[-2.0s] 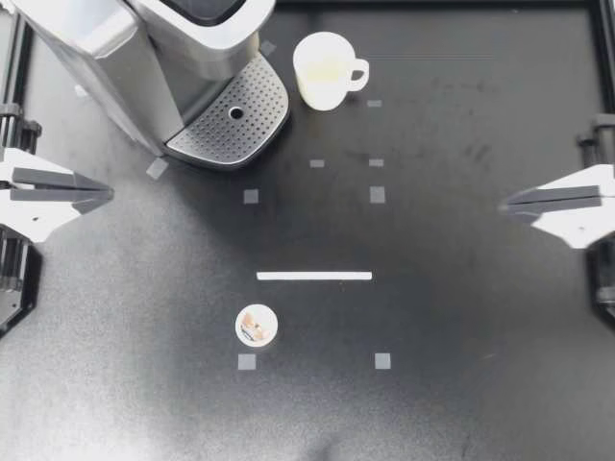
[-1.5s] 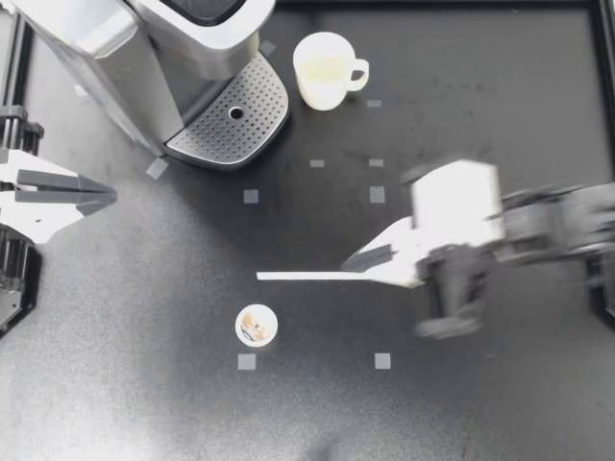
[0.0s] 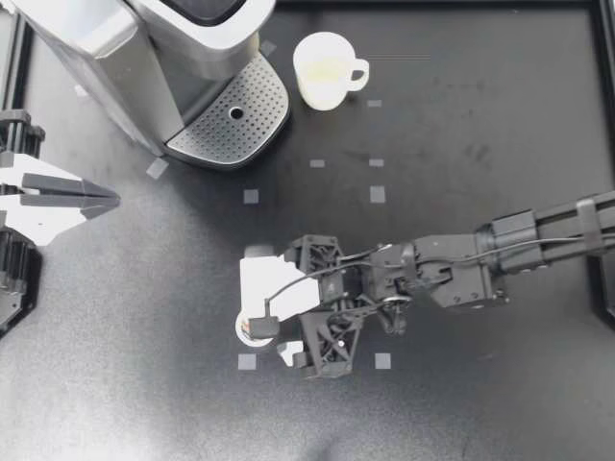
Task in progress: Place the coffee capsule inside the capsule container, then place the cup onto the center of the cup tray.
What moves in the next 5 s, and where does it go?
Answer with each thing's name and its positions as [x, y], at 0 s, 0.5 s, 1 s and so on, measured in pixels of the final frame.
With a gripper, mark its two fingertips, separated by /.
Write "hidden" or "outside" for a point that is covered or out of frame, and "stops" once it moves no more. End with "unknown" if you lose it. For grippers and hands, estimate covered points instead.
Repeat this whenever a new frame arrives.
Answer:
white coffee capsule with red label: [257, 326] [257, 326] [257, 326] [257, 326] [269, 320] [319, 283] [372, 245] [390, 232] stops
robot's left gripper: [112, 200]/[111, 207] [111, 199]/[110, 207] [111, 200]/[111, 208] [111, 200]/[111, 208] [137, 206]/[137, 213] [199, 127]/[200, 135] [247, 84]/[248, 91] [256, 91]/[257, 96] [249, 73]/[250, 77] [240, 48]/[242, 52] [225, 10]/[228, 15]
robot's right gripper: [281, 357]/[277, 285] [266, 359]/[262, 287] [257, 360]/[253, 288] [256, 349]/[253, 299] [264, 341]/[263, 296] [326, 304]/[332, 259] [379, 259]/[385, 215] [397, 250]/[402, 206] stops

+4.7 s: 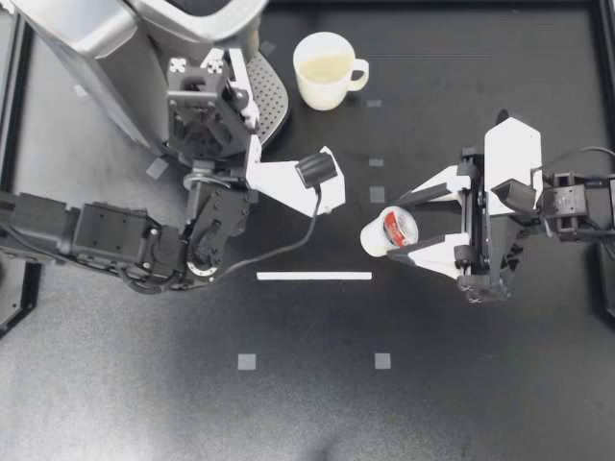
white coffee capsule with red label: [389, 231] [390, 232] [390, 232] [390, 232] [388, 231] [376, 219] [342, 65] [284, 13] [252, 17] [248, 13] [242, 18]
silver and black coffee machine lid: [198, 9] [195, 7] [192, 5] [187, 4] [171, 2] stops
robot's left gripper: [237, 38]/[239, 42] outside outside outside outside outside outside outside outside stops
robot's right gripper: [396, 250]/[401, 206] [396, 250]/[401, 206] [396, 250]/[401, 206] [397, 250]/[401, 206] [395, 248]/[400, 205] [390, 245]/[395, 201] [348, 87]/[364, 35] [285, 33]/outside [254, 38]/outside [249, 33]/outside [238, 39]/outside

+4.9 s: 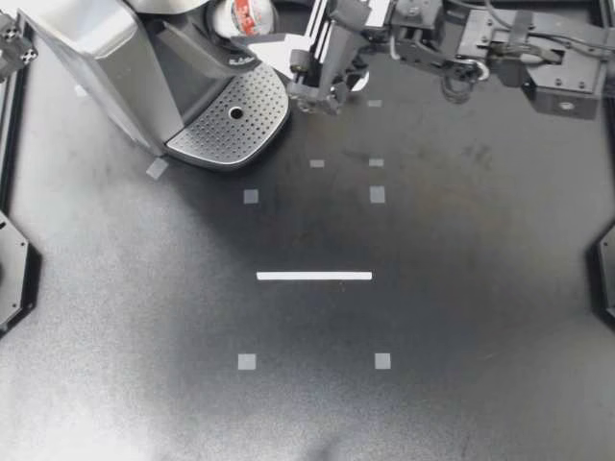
silver and black coffee machine lid: [167, 2] [167, 2] [167, 2] [167, 2] [167, 2] [170, 2] [183, 3] [193, 5] [203, 12] stops
robot's left gripper: outside outside outside outside outside outside outside outside [206, 11]/[209, 16] [204, 2]/[209, 8] [174, 37]/[180, 44]
robot's right gripper: [241, 38]/outside [229, 52]/outside [262, 58]/outside [386, 110]/[396, 58] [451, 112]/[457, 69] [456, 110]/[462, 67] [458, 109]/[463, 66] [460, 108]/[465, 64] [460, 111]/[465, 67] [430, 95]/[440, 54] [426, 20]/outside

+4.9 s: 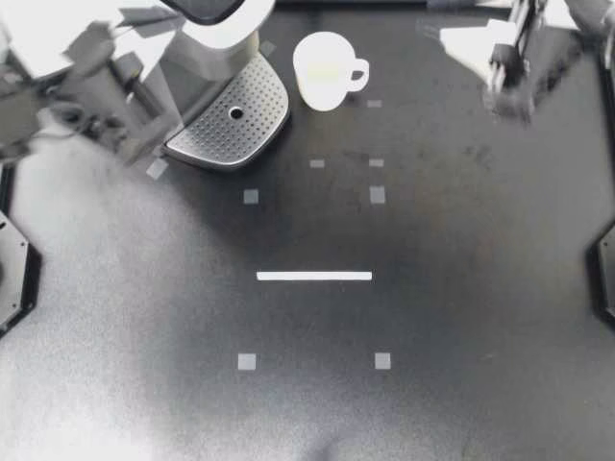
white cup with handle: [327, 71] [327, 71] [327, 71] [327, 71] [327, 71] [327, 71] [327, 71] [319, 72] [305, 73] [285, 81] [261, 90]
robot's left gripper: [177, 24]/[182, 30] [148, 105]/[152, 112] [109, 105]/[112, 112] [107, 99]/[110, 107] [106, 94]/[109, 102] [105, 94]/[108, 101] [101, 89]/[105, 97] [102, 88]/[105, 95] [90, 93]/[93, 100] stops
robot's right gripper: [426, 27]/outside [403, 37]/outside [383, 59]/[384, 19] [377, 68]/[378, 25] [369, 76]/[371, 35] [364, 85]/[366, 43] [360, 83]/[361, 53] [361, 74]/[361, 67] [341, 80]/[342, 72] [314, 87]/[315, 80] [298, 91]/[299, 84]

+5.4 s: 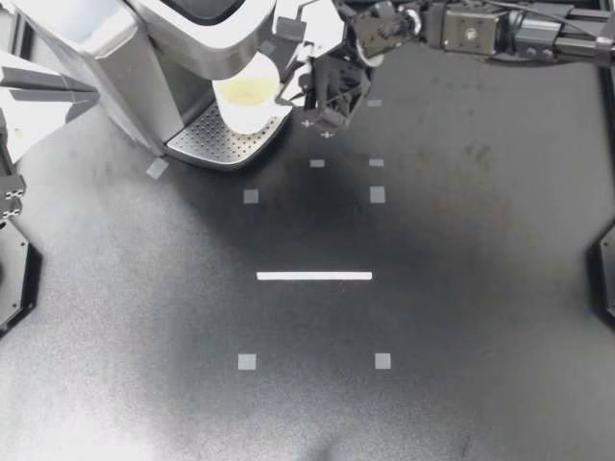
robot's left gripper: [88, 97]/[91, 104] [89, 98]/[92, 105] [89, 98]/[92, 106] [89, 96]/[92, 103] [46, 12]/[51, 18] outside outside outside outside outside outside
robot's right gripper: [283, 96]/[285, 89] [277, 96]/[279, 89] [267, 120]/[276, 77] [283, 120]/[292, 76] [330, 133]/[340, 87] [346, 211]/[352, 159] [349, 220]/[355, 168] [352, 222]/[357, 170] stops

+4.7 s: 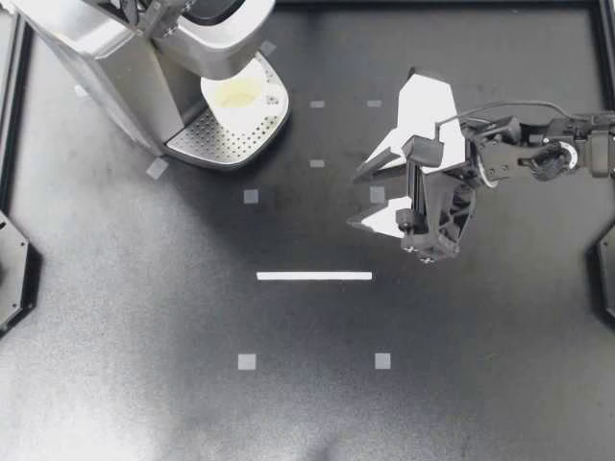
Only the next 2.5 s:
robot's left gripper: outside outside outside outside outside [235, 16]/[238, 23]

